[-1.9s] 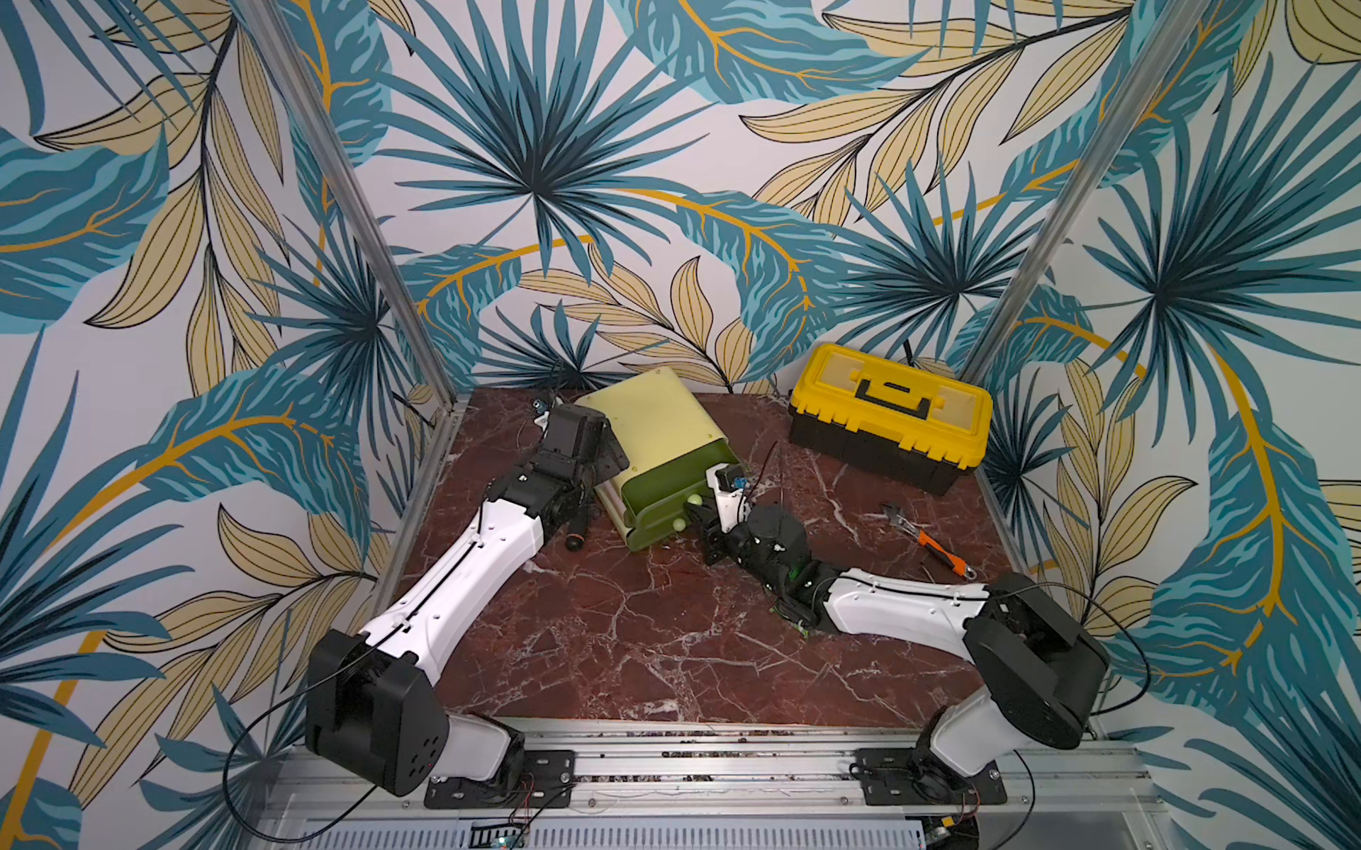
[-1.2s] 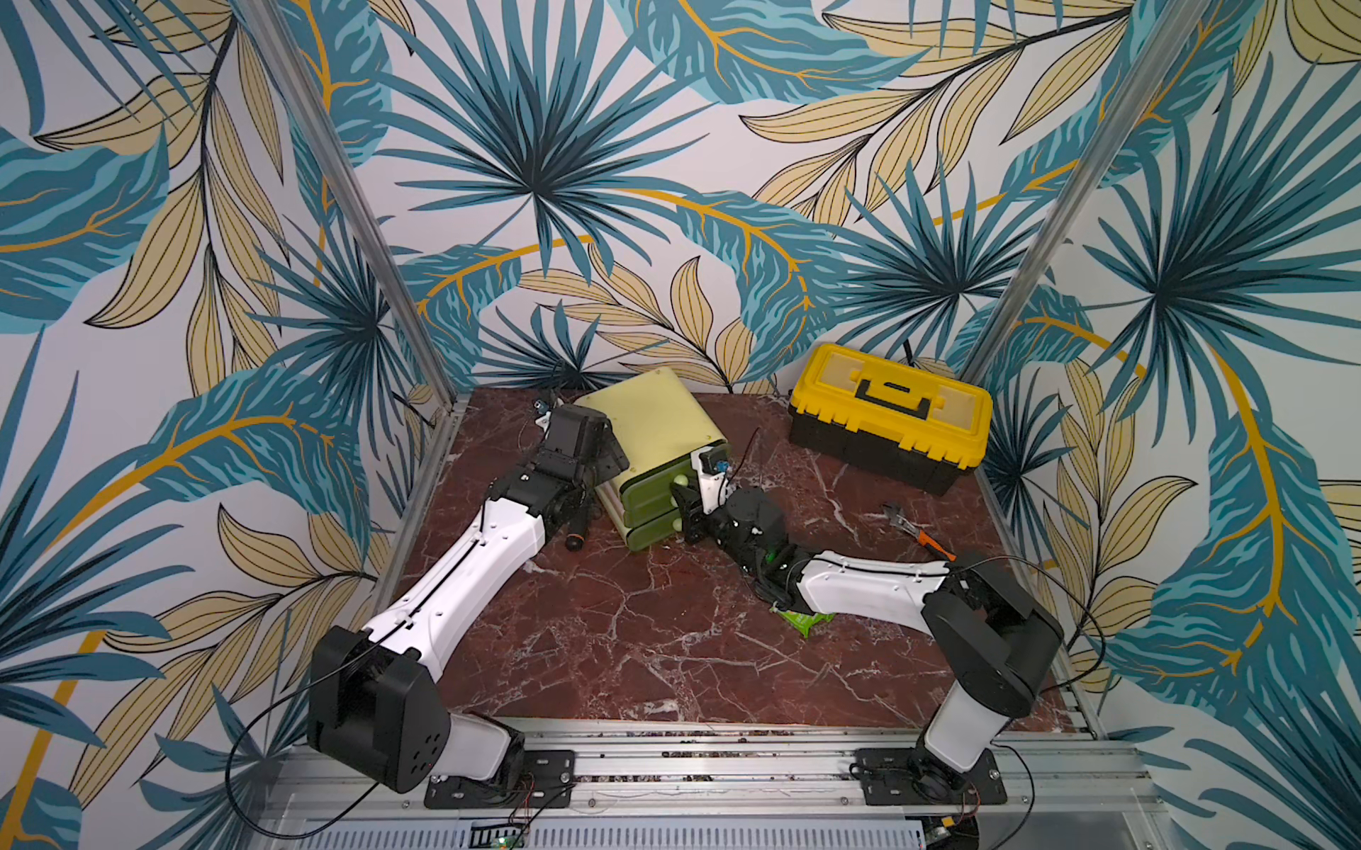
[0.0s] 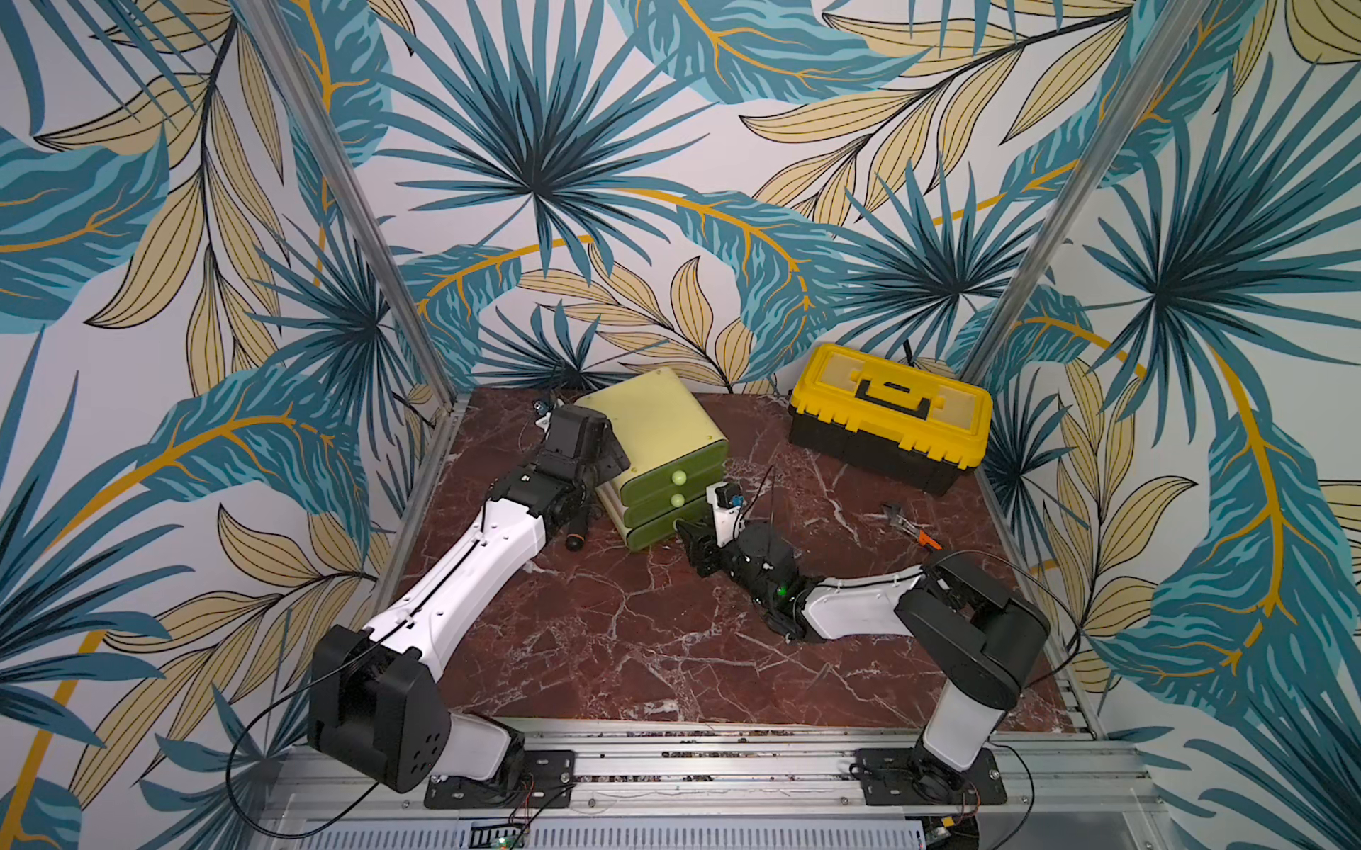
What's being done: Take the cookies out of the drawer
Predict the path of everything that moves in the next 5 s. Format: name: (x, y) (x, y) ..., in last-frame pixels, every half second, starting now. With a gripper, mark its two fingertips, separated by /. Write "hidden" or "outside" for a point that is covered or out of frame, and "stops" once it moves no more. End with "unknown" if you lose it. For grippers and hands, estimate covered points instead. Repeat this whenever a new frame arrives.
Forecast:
green drawer with round knob: (655, 472) (655, 472) (655, 472) (655, 472) (656, 474) (660, 479) (665, 487) (672, 497) (683, 511) (693, 523) (698, 529)
black cookie packet: hidden hidden hidden hidden hidden hidden hidden (702, 497) (714, 511) (724, 523) (727, 529)
black cookie packet: hidden hidden hidden hidden hidden hidden hidden (678, 510) (691, 526) (700, 540) (704, 546)
right gripper: (678, 527)/(698, 518) (673, 516)/(693, 507) (668, 504)/(689, 496) (669, 502)/(687, 495) (672, 503)/(687, 497) (677, 508)/(692, 502) (685, 515)/(700, 508) (695, 528)/(710, 522) (708, 544)/(723, 538) (718, 558)/(733, 551) (727, 566)/(743, 557)

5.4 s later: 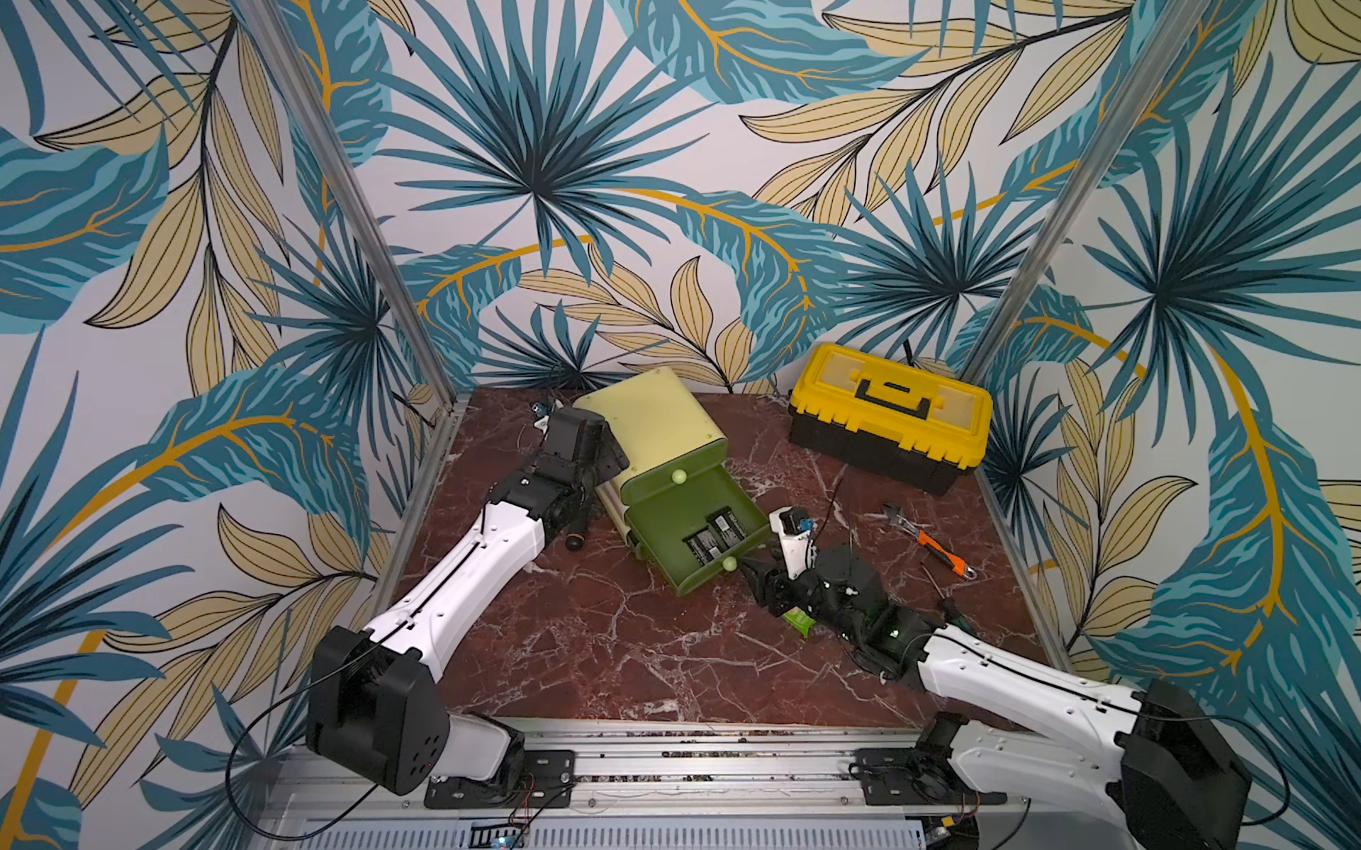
black cookie packet: (727, 529) (727, 529) (727, 529) (727, 529) (727, 529) (727, 529) (728, 525) (746, 524) (774, 560) (779, 618) (772, 631)
right gripper: (738, 567)/(755, 557) (729, 552)/(744, 540) (719, 535)/(738, 523) (717, 538)/(738, 525) (717, 538)/(738, 525) (719, 538)/(736, 527) (719, 531)/(736, 520) (737, 530)/(754, 519) (763, 566)/(780, 556) (769, 622)/(786, 611) (763, 635)/(780, 624)

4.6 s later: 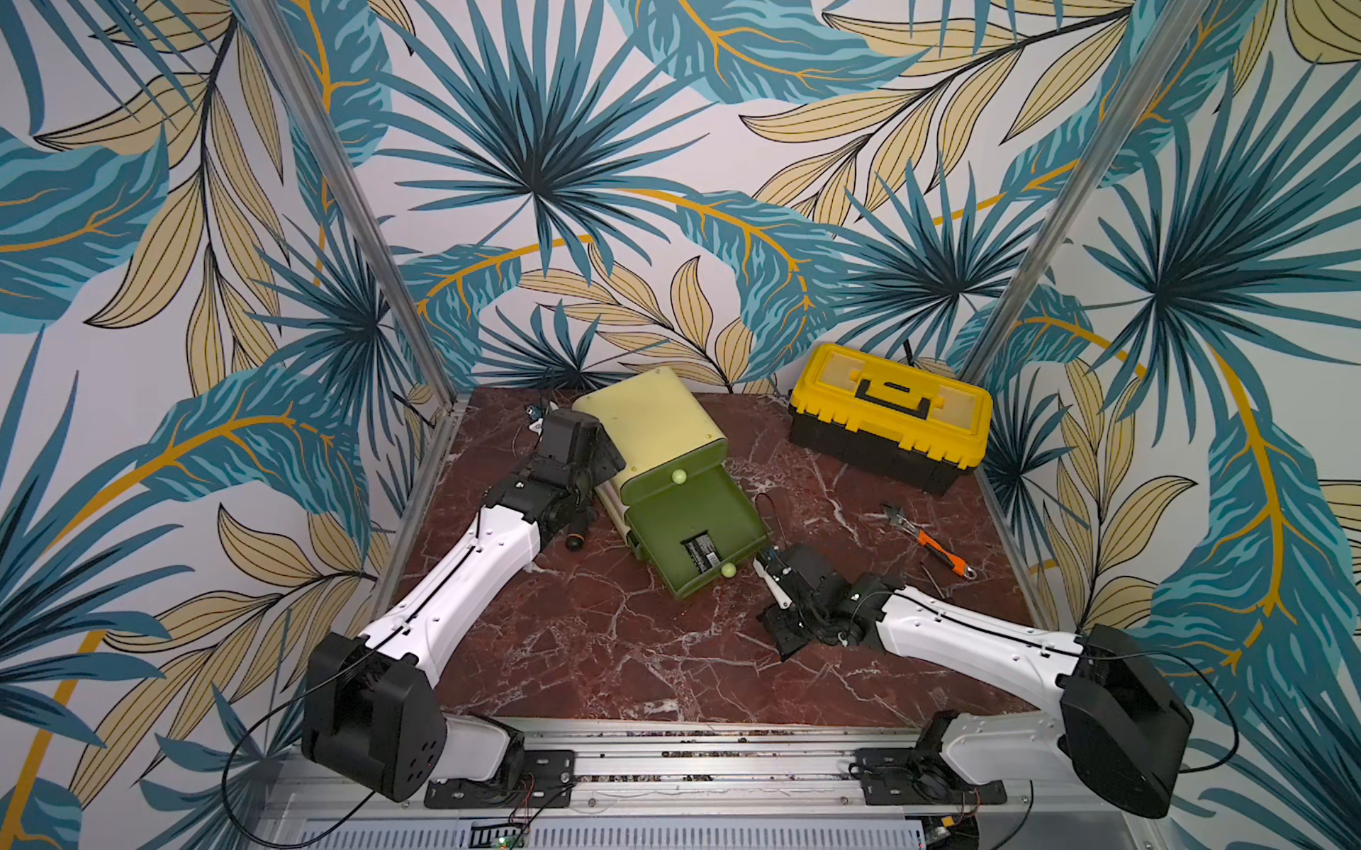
black cookie packet: (702, 552) (702, 552) (702, 552) (702, 552) (702, 552) (702, 552) (702, 552) (702, 552) (702, 550) (714, 540) (745, 587)
right gripper: (770, 633)/(787, 623) (761, 635)/(778, 625) (757, 625)/(776, 612) (729, 567)/(749, 555) (716, 564)/(736, 551) (702, 560)/(723, 547) (691, 557)/(712, 544) (693, 557)/(711, 546) (693, 555)/(710, 544) (704, 544)/(721, 533) (735, 592)/(752, 581)

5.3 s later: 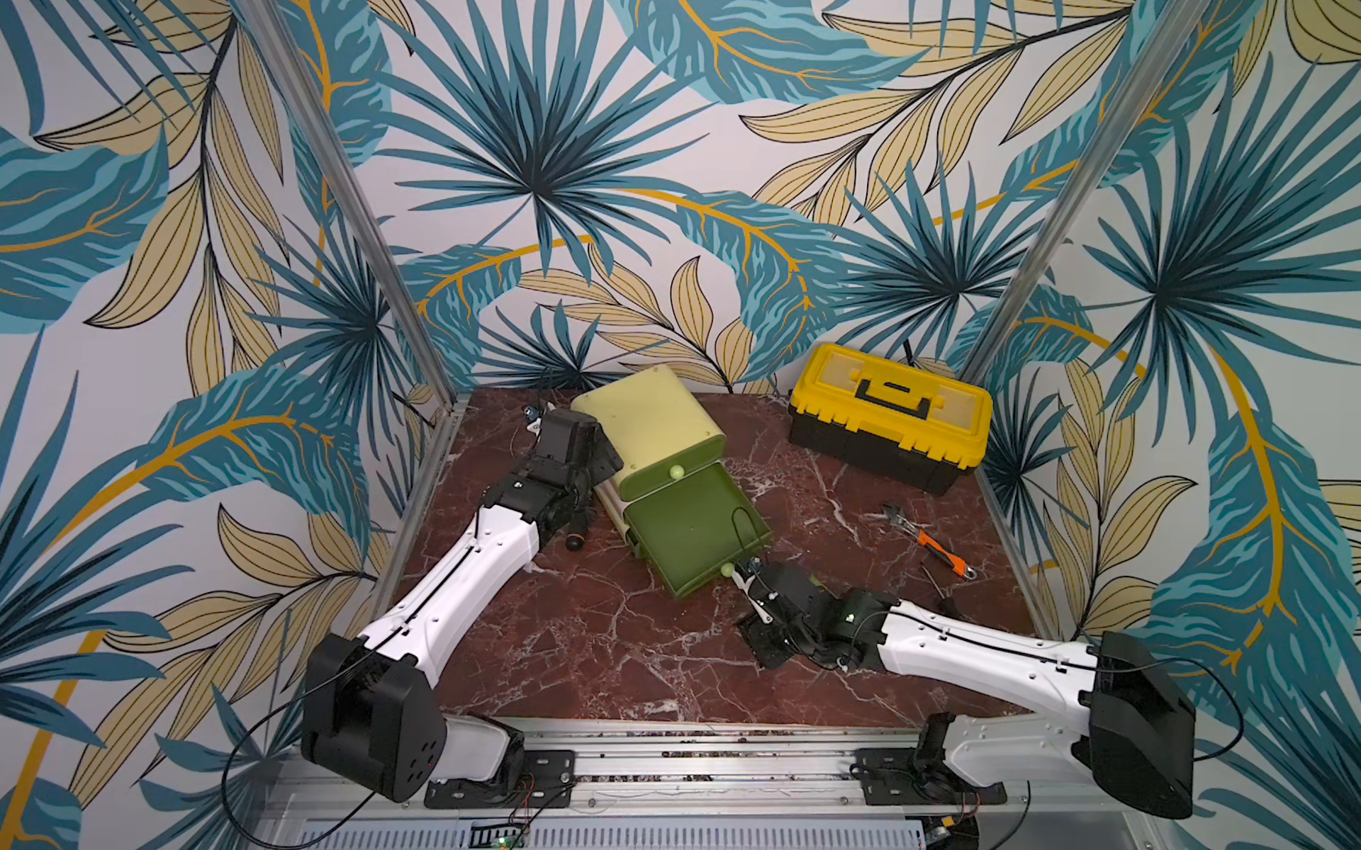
green drawer with round knob: (698, 529) (698, 529) (698, 529) (698, 529) (695, 526) (689, 520) (682, 511) (670, 493) (657, 476) stops
right gripper: (749, 644)/(766, 633) (742, 653)/(759, 643) (734, 637)/(751, 626) (724, 607)/(741, 596) (716, 583)/(733, 573) (709, 570)/(725, 560) (701, 554)/(716, 546) (687, 531)/(701, 523) (672, 508)/(687, 499) (671, 517)/(687, 509) (673, 533)/(692, 524)

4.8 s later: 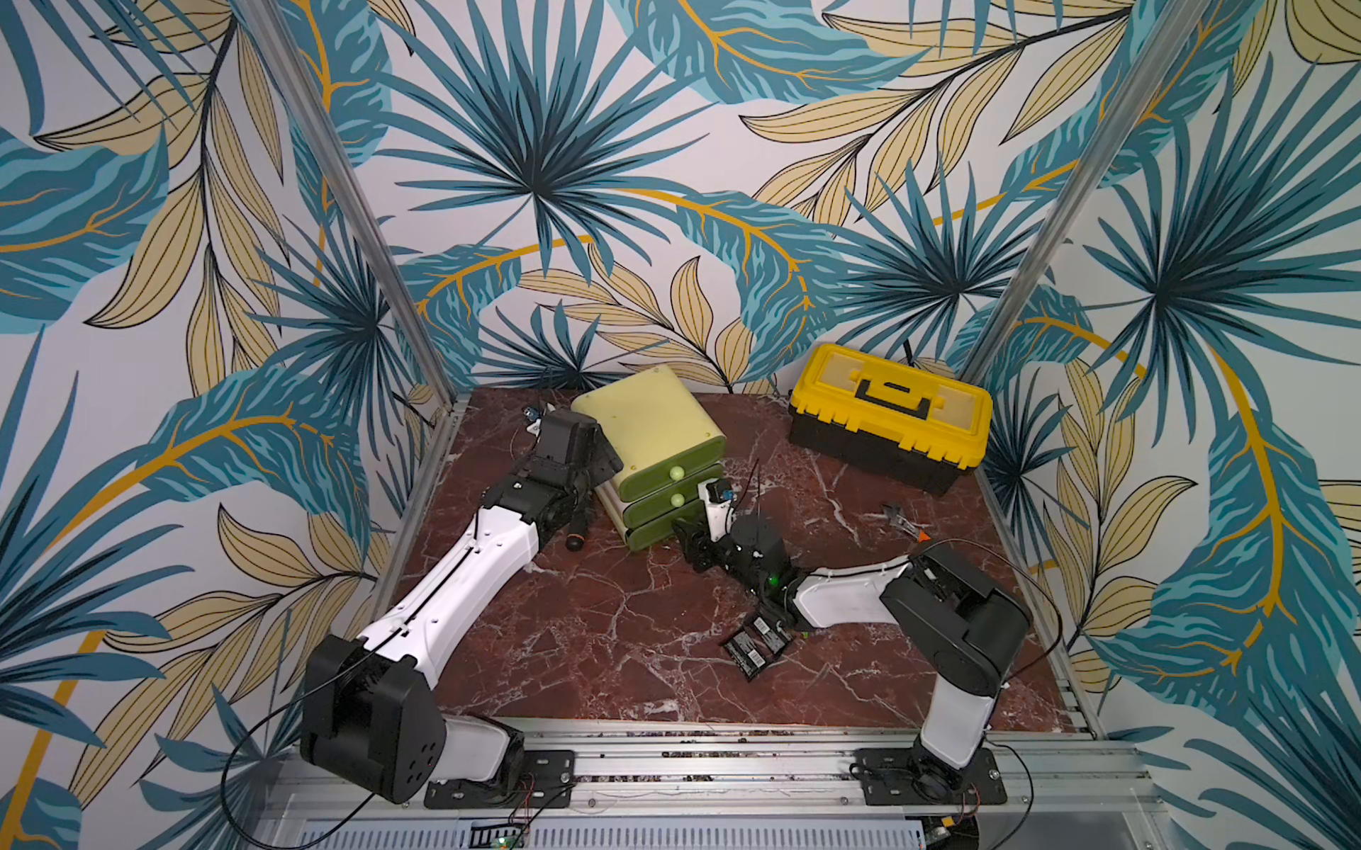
green drawer with round knob: (657, 495) (657, 495) (657, 495) (659, 499) (672, 518) (689, 542) (695, 552) stops
right gripper: (674, 527)/(691, 518) (672, 542)/(693, 533) (670, 529)/(690, 522) (675, 530)/(691, 524) (692, 553)/(707, 547) (712, 580)/(727, 574) (715, 593)/(732, 584) (719, 563)/(738, 552) (704, 555)/(726, 545) (693, 561)/(717, 552) (695, 563)/(715, 555)

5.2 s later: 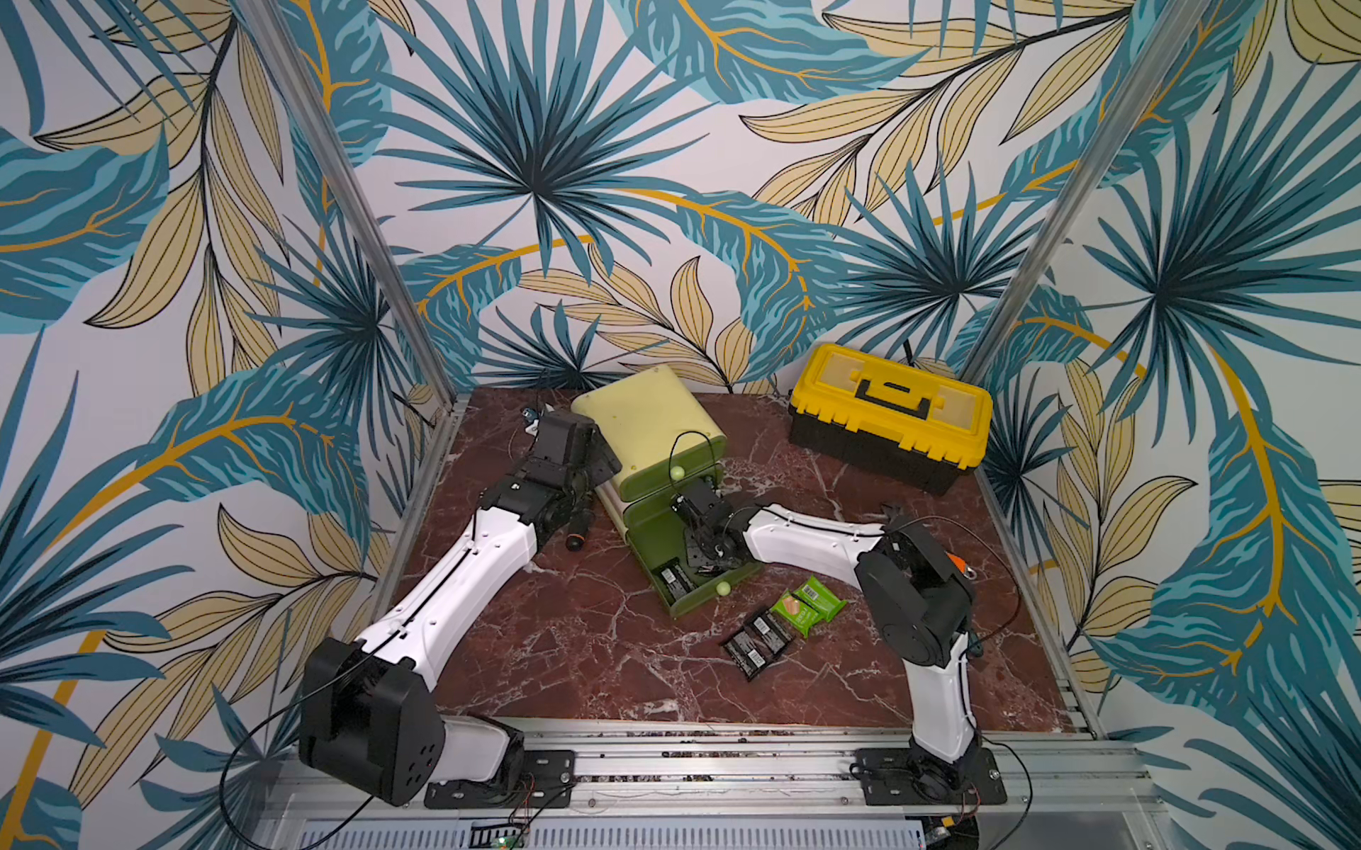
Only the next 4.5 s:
black packet with cookie picture: (708, 555) (704, 555) (711, 584) (717, 613) (723, 667) stops
right gripper: (695, 563)/(715, 555) (693, 561)/(712, 552) (701, 589)/(719, 580) (709, 617)/(726, 607) (712, 669)/(729, 659) (709, 671)/(729, 659) (684, 629)/(706, 616) (668, 591)/(689, 578) stops

